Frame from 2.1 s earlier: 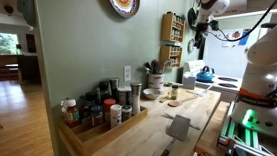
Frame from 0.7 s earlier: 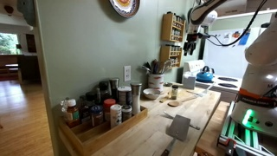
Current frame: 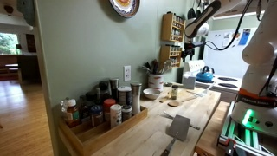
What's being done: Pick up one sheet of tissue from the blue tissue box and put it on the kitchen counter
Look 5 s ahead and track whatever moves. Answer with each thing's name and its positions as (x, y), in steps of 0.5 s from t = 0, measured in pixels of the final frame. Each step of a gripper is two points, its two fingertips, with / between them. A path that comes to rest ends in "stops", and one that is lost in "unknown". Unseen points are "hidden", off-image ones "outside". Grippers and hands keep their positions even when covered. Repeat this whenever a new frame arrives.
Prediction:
blue tissue box: (189, 82) (189, 82) (189, 82) (189, 82) (189, 82) (189, 82) (188, 82) (188, 82) (187, 81) (186, 80) (185, 77)
white tissue sheet: (187, 74) (187, 74) (187, 74) (187, 74) (187, 74) (187, 74) (187, 74) (187, 73) (187, 72) (187, 70) (186, 66)
gripper: (190, 60)/(184, 62) (188, 62)/(183, 65) (188, 67)/(182, 70) (187, 70)/(182, 73) (187, 73)/(183, 76) (187, 75)/(183, 77) (186, 75)/(184, 76) (185, 75)/(185, 75) (185, 72)/(184, 72) (188, 65)/(188, 65) (189, 61)/(189, 61)

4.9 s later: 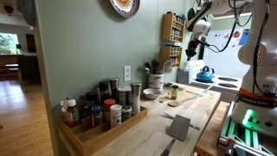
blue tissue box: (185, 77) (185, 76) (182, 79) (181, 85) stops
white tissue sheet: (187, 66) (185, 65) (180, 65) (182, 67) (182, 65) (182, 63) (182, 64) (183, 62) (184, 58) (185, 53) (191, 56)
gripper: (188, 61)/(188, 61) (187, 59)/(187, 59) (186, 57)/(186, 57) (186, 57)/(186, 57) (187, 52)/(187, 52) (187, 50)/(187, 50) (187, 52)/(187, 52) (188, 49)/(188, 49) (188, 44)/(188, 44) (188, 40)/(187, 40) (195, 43)/(195, 43)

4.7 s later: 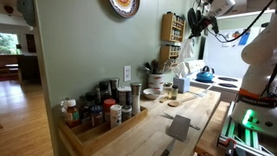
white tissue sheet: (186, 51) (196, 60) (197, 71) (194, 75) (195, 75) (194, 76) (190, 79) (185, 86) (183, 92) stops
gripper: (190, 39)/(189, 39) (200, 47)/(200, 47) (197, 58)/(197, 58) (195, 63)/(195, 63) (195, 63)/(195, 63) (194, 63)/(194, 63) (189, 66)/(189, 66) (187, 77)/(187, 77) (187, 87)/(187, 87) (188, 92)/(187, 92) (191, 85)/(185, 85)

